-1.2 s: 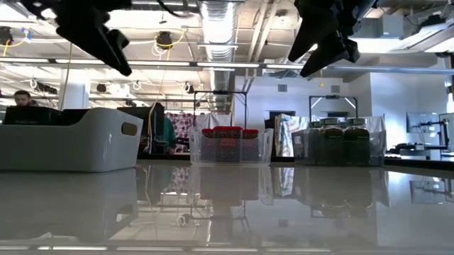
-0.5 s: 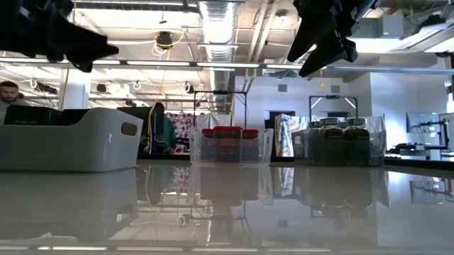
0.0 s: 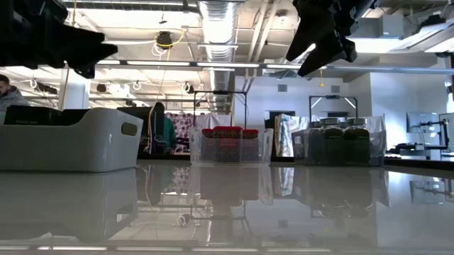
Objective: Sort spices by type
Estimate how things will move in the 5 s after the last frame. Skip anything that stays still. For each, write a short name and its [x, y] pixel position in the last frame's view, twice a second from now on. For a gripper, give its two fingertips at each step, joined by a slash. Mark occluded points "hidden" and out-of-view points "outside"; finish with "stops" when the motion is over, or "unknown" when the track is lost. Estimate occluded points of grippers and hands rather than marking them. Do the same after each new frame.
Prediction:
robot's left gripper: [112, 51]/[101, 43] [113, 65]/[104, 58] stops
robot's right gripper: [275, 72]/[288, 86] [289, 84]/[299, 94] [302, 102]/[305, 115] [330, 106]/[327, 120] [346, 69]/[333, 86] [356, 54]/[342, 71] [355, 70]/[343, 86] [355, 81]/[342, 93] [353, 100]/[340, 109] [352, 113]/[340, 120] [352, 116]/[340, 123]

